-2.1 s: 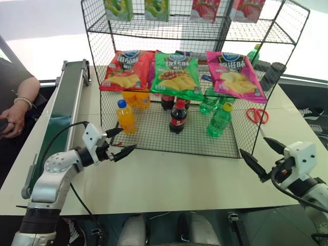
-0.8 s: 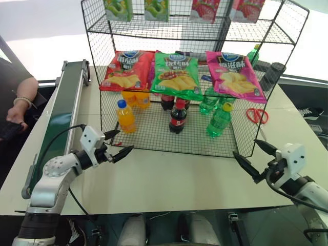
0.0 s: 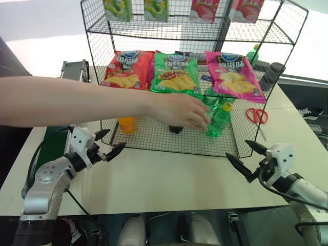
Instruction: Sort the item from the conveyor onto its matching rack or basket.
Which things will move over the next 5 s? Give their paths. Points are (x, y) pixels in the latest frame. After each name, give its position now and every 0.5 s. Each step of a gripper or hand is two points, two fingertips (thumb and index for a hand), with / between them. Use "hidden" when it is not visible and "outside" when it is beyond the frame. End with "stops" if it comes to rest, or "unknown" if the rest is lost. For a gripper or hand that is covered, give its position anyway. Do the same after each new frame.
green soda bottle with yellow cap: (219, 121) (219, 121) (219, 122) (118, 86) (25, 49) (59, 52) (63, 58) (59, 63) (58, 70) (55, 78) (51, 87)
left gripper: (110, 130)/(127, 142) (107, 127)/(124, 139) (107, 126)/(124, 137) (103, 126)/(121, 137) (95, 126)/(115, 135) (73, 128)/(96, 132) (37, 138)/(64, 134) (37, 138)/(64, 134) (36, 138)/(62, 133) stops
right gripper: (225, 153)/(244, 140) (223, 148)/(242, 136) (220, 146)/(239, 133) (217, 146)/(235, 133) (212, 145)/(229, 131) (200, 140)/(215, 125) (171, 151)/(182, 131) (170, 148)/(182, 129) (169, 146)/(182, 126) (169, 146)/(182, 127) (167, 150)/(179, 130)
hand on the left: outside outside outside outside (19, 125)/(30, 126) (16, 125)/(28, 127) (14, 120)/(18, 138) (11, 122)/(20, 135) (3, 118)/(7, 137) (0, 114)/(0, 134) (0, 112)/(0, 131)
hand on the right: (200, 109)/(210, 111) (231, 103)/(235, 121) (225, 106)/(230, 116) (113, 59)/(121, 64) (12, 14)/(22, 13) (51, 39)/(58, 37) (9, 53)/(24, 45) outside outside (6, 119)/(7, 124) (7, 119)/(8, 124)

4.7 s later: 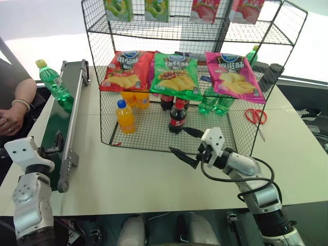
green soda bottle with yellow cap: (53, 81) (50, 91) (46, 100) (41, 112) (36, 124) (33, 125) (52, 112) (119, 127) (173, 139) (190, 132) (215, 126)
left gripper: (33, 136)/(59, 130) (35, 137)/(62, 131) (37, 137)/(63, 132) (34, 137)/(60, 131) (31, 136)/(56, 130) (30, 132)/(54, 126) (50, 120)/(74, 117) (117, 128)/(132, 138) (171, 134)/(179, 155) (166, 133)/(177, 153) (166, 126)/(180, 145)
right gripper: (169, 147)/(182, 128) (165, 152)/(177, 132) (163, 155)/(175, 134) (162, 157)/(174, 136) (161, 158)/(172, 137) (161, 158)/(172, 137) (162, 155)/(174, 133) (161, 152)/(176, 130) (162, 149)/(179, 129) (180, 137)/(198, 125) (205, 126)/(224, 122)

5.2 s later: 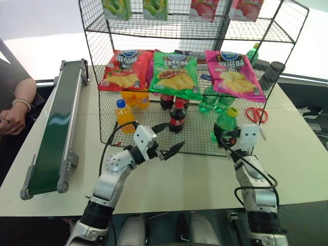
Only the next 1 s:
green soda bottle with yellow cap: (224, 125) (220, 122) (218, 121)

